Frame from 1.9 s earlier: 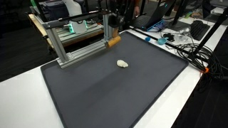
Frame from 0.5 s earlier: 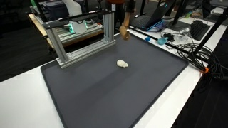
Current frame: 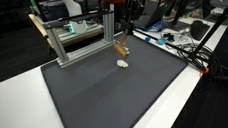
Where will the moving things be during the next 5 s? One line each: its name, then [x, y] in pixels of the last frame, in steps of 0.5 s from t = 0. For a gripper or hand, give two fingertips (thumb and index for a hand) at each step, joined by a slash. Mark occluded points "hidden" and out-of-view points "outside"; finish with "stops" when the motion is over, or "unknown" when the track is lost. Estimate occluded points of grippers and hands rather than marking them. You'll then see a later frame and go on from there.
wooden roller with handle: [123, 45] [124, 49] [123, 53] [125, 55] [124, 55] [125, 54] [125, 53] [125, 53] [126, 55] [125, 56] [122, 58]
gripper: [129, 27]/[125, 24] [130, 33]/[126, 29] [128, 40]/[125, 37] [131, 41]/[127, 38] [130, 42]/[126, 39] [133, 41]/[128, 38] [132, 41]/[127, 38] [134, 34]/[129, 31] [132, 41]/[127, 38] [135, 43]/[130, 40] [131, 45]/[127, 42]

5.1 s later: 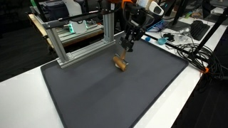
wooden roller with handle: [121, 58] [124, 57] [123, 57] [118, 60] [114, 61] [120, 57] [120, 58] [122, 56] [126, 53] [129, 42] [129, 29]
gripper: [130, 45]/[126, 42] [131, 44]/[127, 40] [131, 45]/[127, 41] [127, 47]/[124, 44] [123, 50]/[120, 46] [128, 44]/[125, 41] [128, 45]/[125, 42] [130, 44]/[126, 40] [133, 42]/[129, 38] [135, 30]/[132, 26] [131, 11]/[129, 9]

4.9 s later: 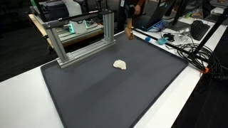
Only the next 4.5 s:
wooden roller with handle: [129, 28] [127, 31] [117, 29] [109, 26] [106, 25] [103, 26] [101, 25] [100, 24] stops
human hand: [135, 13]/[136, 15] [130, 8]/[132, 10] [136, 10]/[137, 12] [139, 12]/[141, 14] [138, 12]/[139, 14] [138, 12]/[140, 14] [138, 12]/[139, 14] [137, 12]/[139, 14] [137, 12]/[139, 14] [140, 13]/[142, 15]
gripper: [131, 12]/[130, 10] [128, 16]/[128, 13] [112, 16]/[116, 13] [103, 9]/[109, 6] [100, 7]/[106, 5] [97, 8]/[103, 6] [95, 8]/[101, 7] [94, 8]/[100, 6] [92, 9]/[100, 7] outside

